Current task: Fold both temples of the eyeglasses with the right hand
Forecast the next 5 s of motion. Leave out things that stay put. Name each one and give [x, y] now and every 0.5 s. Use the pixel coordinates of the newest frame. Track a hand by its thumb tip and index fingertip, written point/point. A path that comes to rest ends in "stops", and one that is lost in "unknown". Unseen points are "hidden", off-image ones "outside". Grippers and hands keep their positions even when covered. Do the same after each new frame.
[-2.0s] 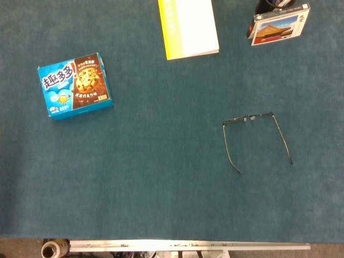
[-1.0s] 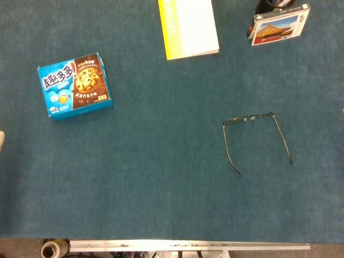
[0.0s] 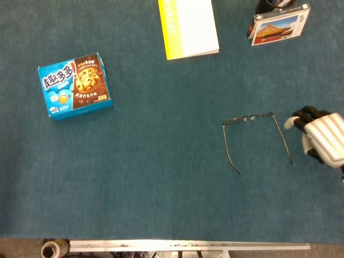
thin metal-framed eyeglasses: [254, 133] [254, 133] [254, 133] [254, 133] [256, 126] [242, 104] [236, 98] stops
right robot hand: [305, 133]/[286, 127] [288, 135]/[270, 133] [281, 134]/[264, 133] [273, 133]/[257, 133] [263, 125]/[247, 124] [247, 112]/[231, 112] [247, 109]/[230, 108] [249, 109]/[232, 108] [252, 111]/[233, 110] [253, 114]/[233, 110] [263, 98]/[248, 87]

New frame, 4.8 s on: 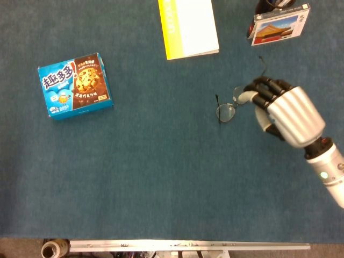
right robot hand: [257, 108]/[239, 101] [270, 85]/[262, 65] [272, 73]/[263, 53] [276, 66]/[265, 47] [286, 57]/[273, 39] [284, 52]/[273, 32] [277, 51]/[268, 29] [271, 51]/[265, 29] [265, 56]/[258, 33] [259, 62]/[247, 40] [252, 73]/[239, 50]

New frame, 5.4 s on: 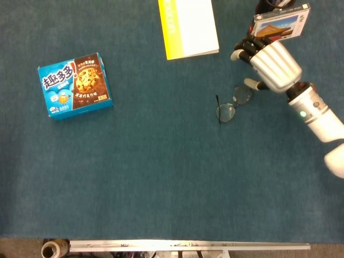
right robot hand: [246, 81]/[232, 59] [244, 89]/[230, 67] [242, 94]/[229, 73] [243, 95]/[230, 74] [244, 93]/[231, 72] [241, 88]/[227, 66] [233, 88]/[217, 66] [218, 94]/[201, 73] [210, 95]/[193, 75] [217, 91]/[201, 70] [229, 91]/[213, 70]

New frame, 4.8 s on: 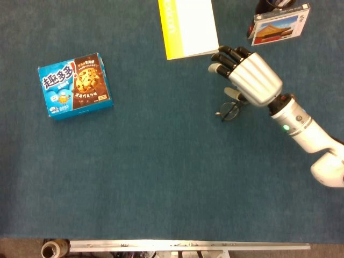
right robot hand: [226, 90]/[210, 69] [233, 91]/[217, 70] [237, 91]/[222, 70] [241, 90]/[228, 69] [238, 90]/[225, 68] [238, 94]/[224, 73] [242, 96]/[229, 74] [247, 98]/[234, 77] [248, 99]/[234, 78] [252, 98]/[238, 78] [317, 100]/[309, 74]

